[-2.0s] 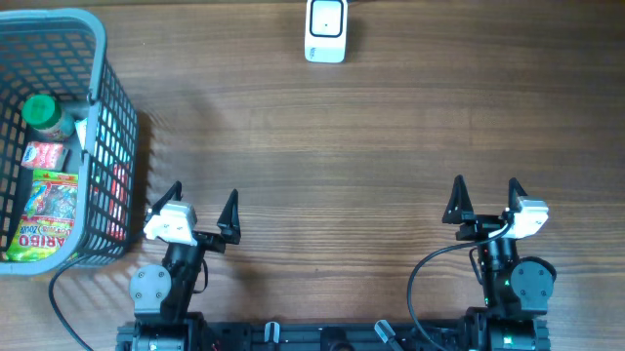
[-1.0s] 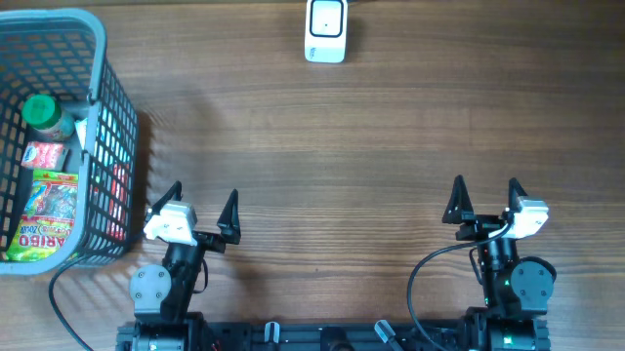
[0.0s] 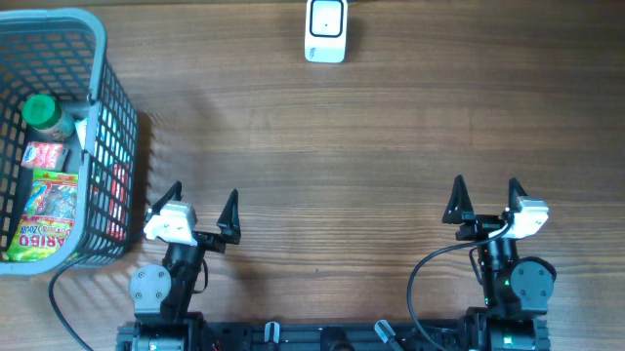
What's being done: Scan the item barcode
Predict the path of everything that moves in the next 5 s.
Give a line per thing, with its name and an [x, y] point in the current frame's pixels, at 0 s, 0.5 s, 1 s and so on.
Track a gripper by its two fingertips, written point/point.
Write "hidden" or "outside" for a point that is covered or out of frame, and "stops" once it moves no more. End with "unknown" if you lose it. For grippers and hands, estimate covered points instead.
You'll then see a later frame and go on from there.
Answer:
green-lidded jar: [48, 117] [48, 117] [49, 117] [51, 118] [52, 118] [53, 118] [55, 118] [56, 118] [58, 118] hidden [64, 35]
robot's left gripper: [183, 182]/[233, 191] [168, 164]/[224, 174] [82, 92]/[145, 70] outside/[27, 78] [25, 119]/[62, 88] [37, 124]/[73, 98] [22, 107]/[50, 87] [21, 116]/[61, 87] [38, 120]/[71, 97] [19, 103]/[44, 86] [49, 35]/[78, 16]

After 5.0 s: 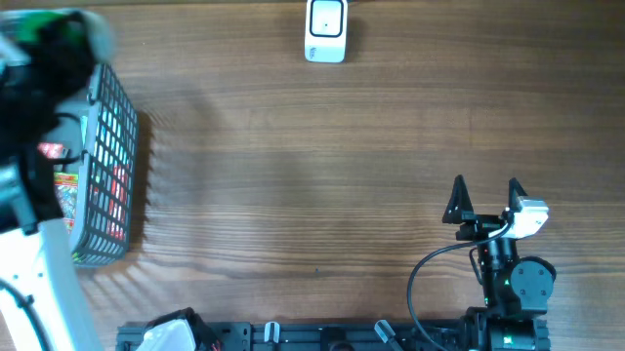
green-lidded jar: [64, 35] [298, 105] [310, 126] [322, 147] [329, 160] [329, 159] [327, 156] [320, 144] hidden [329, 138] [329, 138]
robot's left gripper: [49, 35]/[78, 16] [287, 92]/[313, 103] [320, 150]/[347, 143] [304, 164]/[332, 129] [312, 129]/[346, 160] [318, 136]/[343, 169] [320, 147]/[336, 166] [323, 150]/[359, 124] [280, 108]/[336, 94] [2, 135]/[22, 78] [69, 141]/[103, 115]

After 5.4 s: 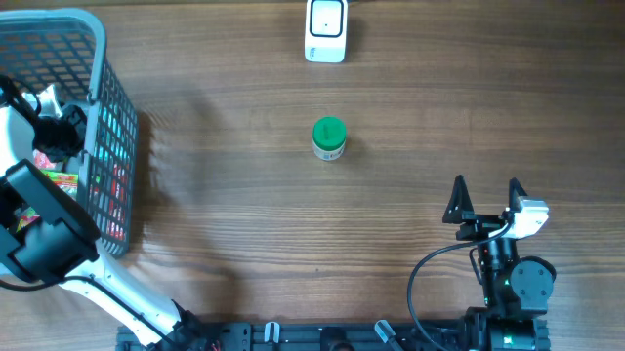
teal wipes packet: [97, 135] [66, 70] [279, 118] [429, 160] [440, 177] stops
Haribo candy bag: [46, 215] [46, 215] [46, 215] [46, 215] [46, 215] hidden hidden hidden [61, 194] [95, 134] [128, 75]
robot's left gripper: [100, 135]/[101, 135] [7, 37]/[7, 37] [408, 114]/[408, 114] [435, 159]/[435, 159] [383, 74]/[435, 80] [6, 99]/[57, 46] [31, 190]/[60, 146] [23, 218]/[79, 202] [48, 221]/[90, 215] [63, 166]/[63, 166] [50, 73]/[50, 73]

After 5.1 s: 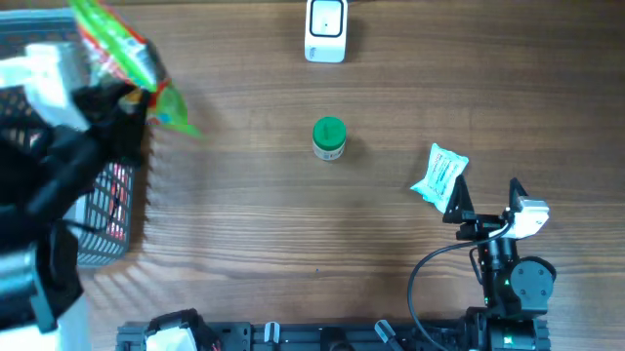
Haribo candy bag: [135, 63] [330, 152] [383, 176] stops
red stick sachet: [117, 202] [117, 202] [117, 202] hidden [117, 202] [119, 203] [114, 207] [85, 215] [87, 219] [89, 220] [92, 205]
robot's left gripper: [143, 74]/[144, 74] [391, 165]/[391, 165] [380, 152]/[417, 177] [228, 48]/[294, 66] [3, 161]/[45, 115] [67, 178]/[116, 163] [61, 223]/[110, 204] [32, 212]/[79, 182] [77, 219]/[118, 189] [74, 216]/[115, 190] [102, 210]/[102, 210]

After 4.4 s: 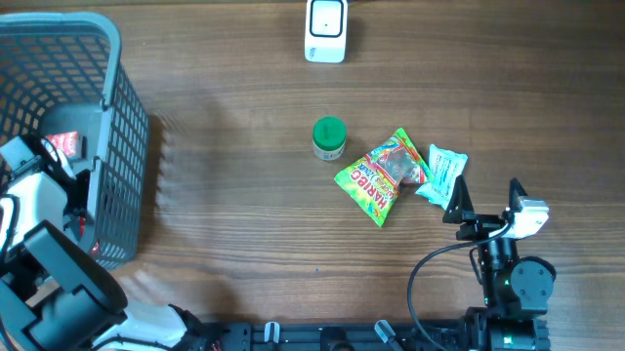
red stick sachet: [88, 220] [93, 210] [117, 166] [235, 102] [304, 174] [305, 191] [307, 206] stops
robot's left gripper: [71, 217]/[114, 192] [101, 210]/[101, 210] [29, 127]/[29, 127] [218, 67]/[218, 67] [294, 192]/[327, 178] [215, 69]/[280, 61] outside/[26, 80] [57, 152]/[89, 117] [63, 156]/[82, 148] [66, 141]/[66, 141] [130, 27]/[130, 27]

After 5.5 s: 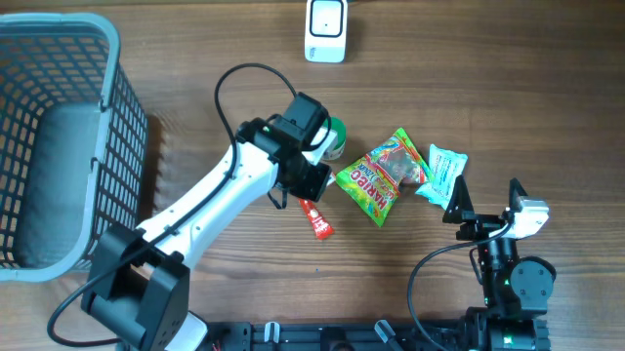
small pink tissue pack: [318, 181] [323, 187] [326, 192] stops
robot's left gripper: [316, 187]/[316, 187] [301, 185]/[341, 202] [175, 46]/[240, 40] [87, 14]/[168, 18] outside/[100, 143] outside outside [58, 210]/[152, 210] [99, 194]/[179, 199] [107, 196]/[183, 202] [118, 202]/[190, 209]
robot's right gripper: [460, 177]/[510, 179] [460, 177]/[510, 179] [461, 174]/[490, 182] [426, 195]/[422, 200] [374, 133]/[406, 144] [355, 138]/[403, 147] [348, 110]/[398, 125] [320, 102]/[366, 107] [305, 135]/[348, 138] [310, 144]/[342, 149] [319, 155]/[348, 156]

